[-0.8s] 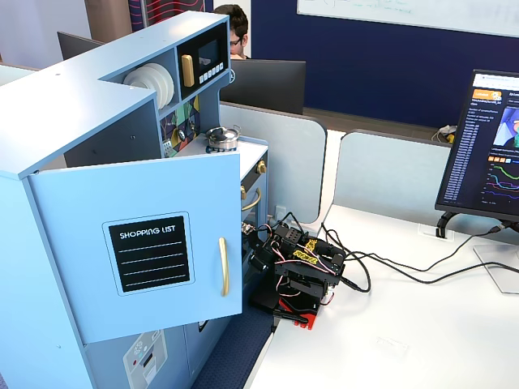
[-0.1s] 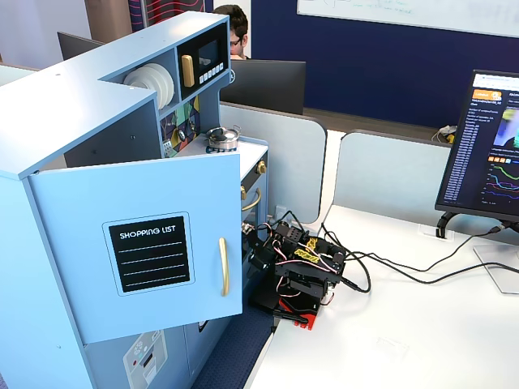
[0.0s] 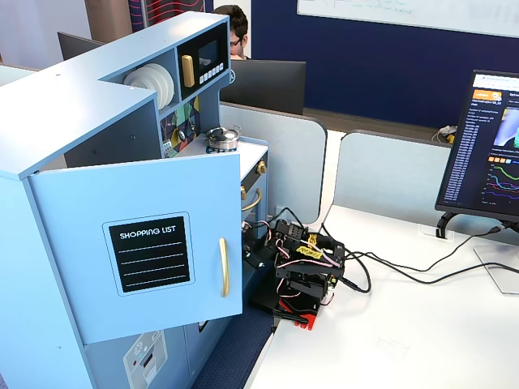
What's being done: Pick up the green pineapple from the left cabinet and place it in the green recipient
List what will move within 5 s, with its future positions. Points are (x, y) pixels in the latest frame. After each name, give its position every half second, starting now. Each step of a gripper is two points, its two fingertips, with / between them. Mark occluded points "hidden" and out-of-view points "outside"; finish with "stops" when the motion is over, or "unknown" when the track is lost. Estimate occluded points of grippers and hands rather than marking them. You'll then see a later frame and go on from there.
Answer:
black robot gripper: (216, 262)/(218, 256) (202, 259)/(203, 248) (188, 256)/(189, 242) (177, 259)/(178, 242) (166, 261)/(166, 242) (158, 261)/(158, 246) (154, 260)/(154, 249) (172, 240)/(173, 232) (197, 208)/(200, 200) (193, 196)/(199, 187) (188, 183)/(197, 173)

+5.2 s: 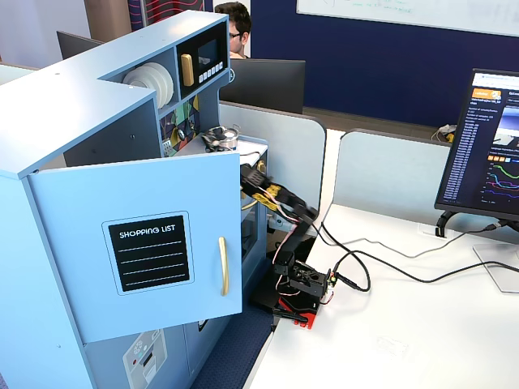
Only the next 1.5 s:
black robot gripper: (187, 178)/(196, 168) (199, 205)/(207, 197) (212, 232)/(217, 226) (225, 259)/(227, 255)

